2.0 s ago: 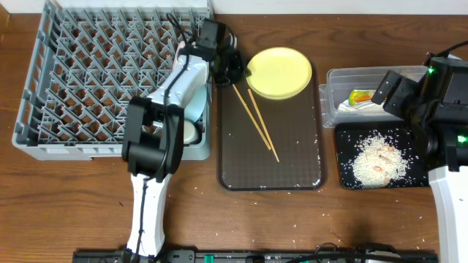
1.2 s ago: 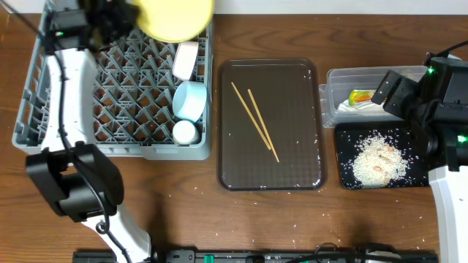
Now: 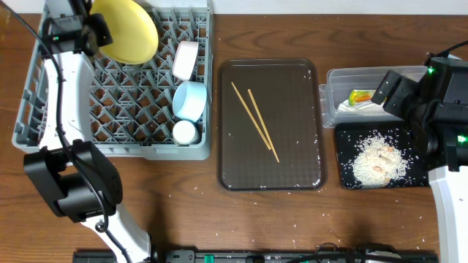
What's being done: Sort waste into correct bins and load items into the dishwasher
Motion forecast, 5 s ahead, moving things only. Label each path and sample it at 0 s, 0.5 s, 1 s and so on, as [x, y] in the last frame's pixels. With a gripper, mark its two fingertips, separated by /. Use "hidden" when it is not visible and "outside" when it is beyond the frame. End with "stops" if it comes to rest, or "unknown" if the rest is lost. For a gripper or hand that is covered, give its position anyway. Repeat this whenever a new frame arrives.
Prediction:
yellow plate: [124, 30] [131, 36] [139, 40] [148, 42] stops
wooden chopstick: [251, 115] [251, 115] [251, 115] [251, 115] [251, 115] [251, 115] [251, 115] [251, 115] [251, 117] [219, 106] [174, 96]
robot's left gripper: [85, 24]/[86, 24] [88, 28]/[89, 28] [97, 32]/[99, 32] [119, 33]/[137, 33] [164, 38]/[191, 39] [237, 104]/[253, 100] [244, 112]/[256, 107] [250, 116]/[263, 111] [256, 120]/[259, 119] [260, 112]/[261, 112] [162, 81]/[164, 81]

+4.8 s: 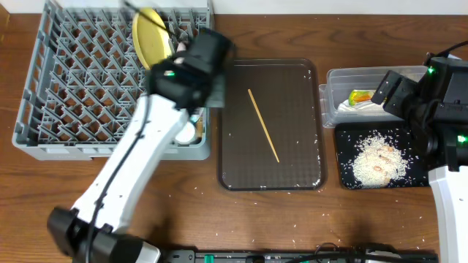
wooden chopstick: [196, 98] [155, 97] [166, 104] stops
wooden chopstick: [263, 126] [263, 126] [263, 126] [263, 126] [263, 126] [263, 126] [256, 123] [217, 110] [179, 97] [160, 92] [166, 97]
robot's left gripper: [205, 89]/[206, 89] [151, 93]/[156, 93] [167, 83]/[183, 85] [256, 86]/[272, 89] [256, 94]/[271, 97] [259, 113]/[269, 113] [264, 117]/[272, 116] [264, 110]/[265, 110] [161, 56]/[163, 56] [151, 70]/[163, 72] [130, 75]/[165, 76]

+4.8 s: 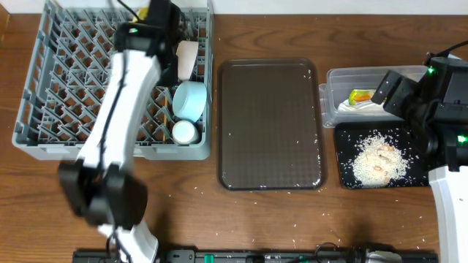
robot's left gripper: [143, 74]/[162, 76] [128, 76]/[169, 76] [128, 76]/[169, 76] [129, 76]/[170, 77] [129, 76]/[171, 77] [129, 76]/[171, 77] [129, 76]/[171, 77] [128, 67]/[170, 67] [94, 120]/[136, 113] [111, 153]/[148, 147] [112, 156]/[149, 149]
robot's right gripper: [385, 80]/[426, 98] [385, 80]/[426, 98] [385, 80]/[426, 98] [376, 131]/[417, 147] [359, 146]/[395, 156] [354, 145]/[393, 152] stops

